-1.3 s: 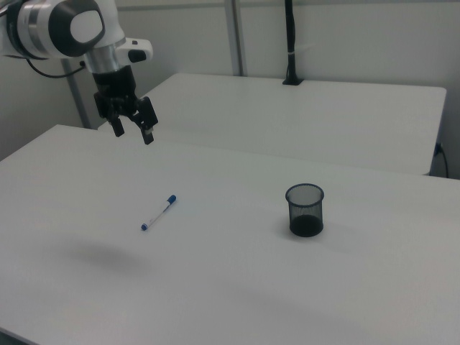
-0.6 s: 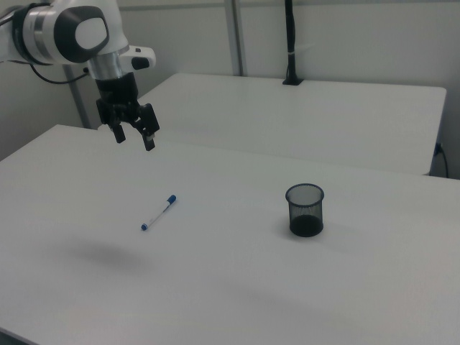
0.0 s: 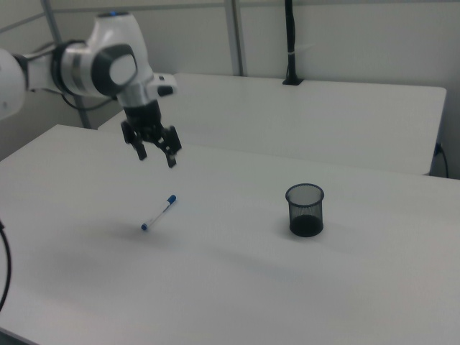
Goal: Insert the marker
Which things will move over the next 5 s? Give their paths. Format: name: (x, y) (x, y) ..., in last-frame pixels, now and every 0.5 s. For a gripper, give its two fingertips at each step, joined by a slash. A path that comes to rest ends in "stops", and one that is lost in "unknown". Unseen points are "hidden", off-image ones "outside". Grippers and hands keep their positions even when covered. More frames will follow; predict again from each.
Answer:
blue and white marker: (159, 213) (159, 213) (159, 213) (159, 213) (165, 209) (196, 191) (228, 172) (263, 157) (300, 160) (304, 181) (308, 202)
gripper: (173, 166)/(146, 160) (179, 189)/(154, 182) (179, 198)/(158, 192) (177, 206)/(162, 202) (175, 207)/(165, 204) (174, 206)/(170, 204) (227, 167)/(222, 166) (277, 141)/(273, 140) (317, 146)/(312, 144) (324, 164)/(319, 162) (327, 174)/(306, 165)

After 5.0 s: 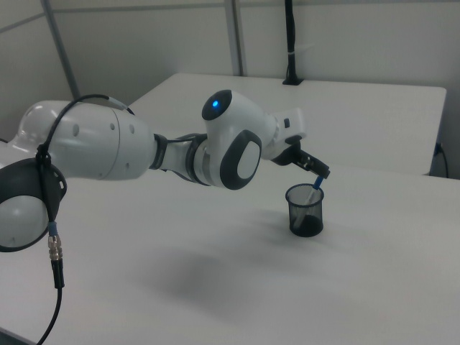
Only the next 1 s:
gripper: (327, 174)/(306, 164) (277, 154)/(253, 146) (211, 135)/(187, 129)

